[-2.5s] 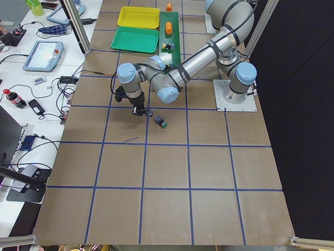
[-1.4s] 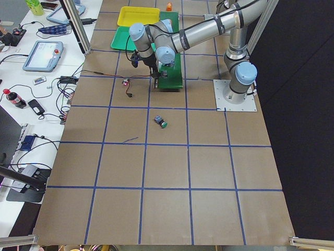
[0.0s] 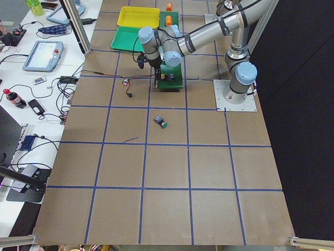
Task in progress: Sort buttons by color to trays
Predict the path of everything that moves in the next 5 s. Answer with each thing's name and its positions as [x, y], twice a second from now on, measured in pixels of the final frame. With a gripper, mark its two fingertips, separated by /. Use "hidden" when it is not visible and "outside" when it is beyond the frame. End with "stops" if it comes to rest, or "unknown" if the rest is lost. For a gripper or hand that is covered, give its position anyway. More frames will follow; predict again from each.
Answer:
yellow push button: [168, 77] [167, 75] hidden hidden [167, 68] [167, 67] [167, 65] [167, 64] [167, 62] [167, 60] [167, 59]
yellow push button: hidden hidden hidden [168, 34] [168, 33] [168, 32] [168, 30] [167, 29] [167, 29] [161, 23] [150, 15]
green push button: hidden hidden hidden [168, 53] [168, 52] [168, 51] [168, 49] [168, 48] [168, 46] [168, 45] [168, 43]
orange cylinder: [169, 21] [169, 20] [169, 18] [169, 17] [169, 16] [168, 15] [168, 15] hidden hidden hidden [166, 8]
robot's left gripper: [161, 81]/[160, 70] [149, 87]/[150, 76] [150, 108]/[155, 96] [156, 117]/[162, 106] [153, 120]/[161, 109] [152, 120]/[160, 110] [151, 121]/[159, 112] [152, 120]/[155, 117] [152, 115]/[152, 115] [155, 123]/[159, 117] [158, 126]/[166, 115]
robot's right gripper: outside outside outside outside outside [162, 1]/outside [170, 22]/[170, 16] [171, 30]/[171, 23] [171, 31]/[171, 26] [167, 28]/[167, 25] [151, 16]/[151, 14]

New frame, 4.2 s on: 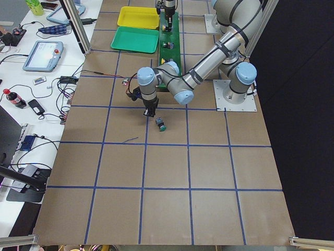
green push button: [161, 124] [161, 124] [161, 124] [158, 121] [156, 117] [155, 99] [153, 80] [163, 79] [165, 79] stops
yellow push button: [167, 61] [167, 60] [167, 58] [167, 56] [167, 55] hidden hidden [167, 50] hidden hidden [167, 45]
yellow push button: [167, 28] [156, 19] [146, 12] stops
orange cylinder: hidden hidden [170, 7] [173, 6] stops
robot's left gripper: [153, 116]/[153, 115] [157, 125]/[163, 117] [159, 126]/[167, 115] [159, 125]/[163, 120] [154, 120]/[157, 115] [146, 100]/[147, 94] [152, 84]/[152, 79] [163, 81]/[162, 77] [165, 82]/[164, 77] [166, 82]/[164, 77] [161, 79]/[157, 68]
robot's right gripper: [170, 30]/[170, 28] [159, 22]/[160, 20] [147, 13]/[147, 11] [145, 10]/[145, 8] [144, 11]/[145, 6] [149, 10]/[149, 3] [159, 18]/[159, 11] [169, 30]/[169, 23] [171, 35]/[171, 28] [169, 34]/[169, 31] [155, 28]/[155, 25]

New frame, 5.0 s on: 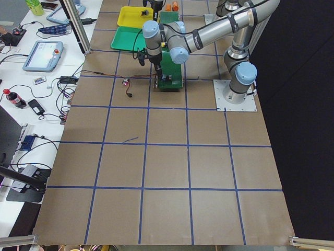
green push button: [166, 78] [166, 76] [166, 73] [166, 71] [166, 69] [166, 68] [166, 66] [166, 65] [165, 64] [165, 62] [165, 59]
robot's left gripper: [159, 78]/[156, 67] [146, 57]/[144, 46] [149, 43]/[149, 33] [151, 43]/[151, 34] [151, 45]/[151, 35] stops
robot's right gripper: [153, 27]/[154, 25] [141, 29]/[142, 25] [144, 29]/[145, 21] [159, 33]/[159, 26] [167, 41]/[166, 34] [164, 38]/[164, 35] [149, 22]/[150, 18] [141, 12]/[142, 9] [143, 15]/[143, 12] [143, 12]/[144, 6] [152, 12]/[152, 5]

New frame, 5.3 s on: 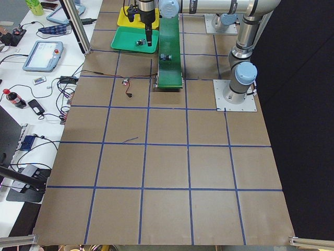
green push button: [165, 57] [165, 56] [165, 54] [165, 53] [165, 51] [165, 49] [165, 48] [165, 46] [165, 45] [165, 43] [165, 41]
robot's right gripper: [161, 17]/[160, 11] [163, 15]/[162, 9] [162, 3]/outside [162, 1]/outside [162, 2]/outside [161, 6]/outside [160, 8]/[160, 1] [163, 11]/[163, 4] [167, 18]/[167, 12] [169, 28]/[168, 21] [171, 36]/[170, 29]

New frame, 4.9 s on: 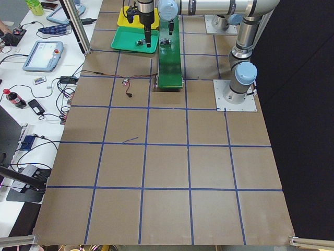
green push button: [165, 42] [165, 40] [165, 38] [163, 36] hidden hidden hidden [137, 35] stops
robot's right gripper: [171, 35]/[170, 28] [170, 37]/[169, 30] [168, 40]/[167, 33] [166, 38]/[166, 34] [157, 29]/[157, 26] [146, 19]/[146, 16] [138, 27]/[138, 24] [140, 21]/[140, 14] outside outside outside

